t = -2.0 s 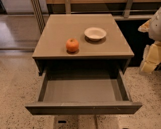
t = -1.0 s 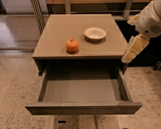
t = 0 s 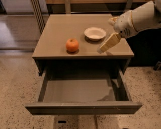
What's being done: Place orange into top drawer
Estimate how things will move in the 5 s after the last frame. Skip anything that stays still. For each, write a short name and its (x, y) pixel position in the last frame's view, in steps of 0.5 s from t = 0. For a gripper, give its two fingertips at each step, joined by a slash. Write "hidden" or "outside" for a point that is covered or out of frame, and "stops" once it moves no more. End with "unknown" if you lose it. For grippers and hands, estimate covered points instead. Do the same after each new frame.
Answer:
robot gripper with yellow fingers: (99, 51)/(108, 21) (95, 51)/(104, 21) (88, 50)/(97, 19) (81, 48)/(88, 19) (74, 49)/(81, 22) (72, 52)/(77, 25) (69, 54)/(74, 29) (68, 55)/(72, 34) (67, 53)/(70, 37) (67, 52)/(70, 39) (67, 54)/(69, 41)

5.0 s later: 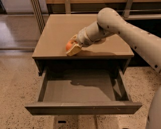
orange fruit: (72, 47) (71, 51) (70, 57) (70, 62) (73, 76) (76, 85) (77, 86) (79, 85) (81, 84) stops
robot gripper with yellow fingers: (67, 54)/(69, 41) (66, 59)/(67, 45) (64, 65)/(65, 50) (65, 70)/(66, 55) (69, 84)/(68, 70) (72, 93)/(71, 79) (73, 94)/(72, 80) (76, 93)/(75, 79) (78, 92)/(77, 79) stops

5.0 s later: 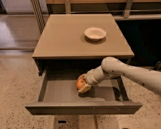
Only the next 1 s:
orange fruit: (82, 84) (83, 83) (84, 80)
robot gripper with yellow fingers: (78, 91)/(78, 79) (79, 93)/(78, 77) (82, 99)/(80, 71)

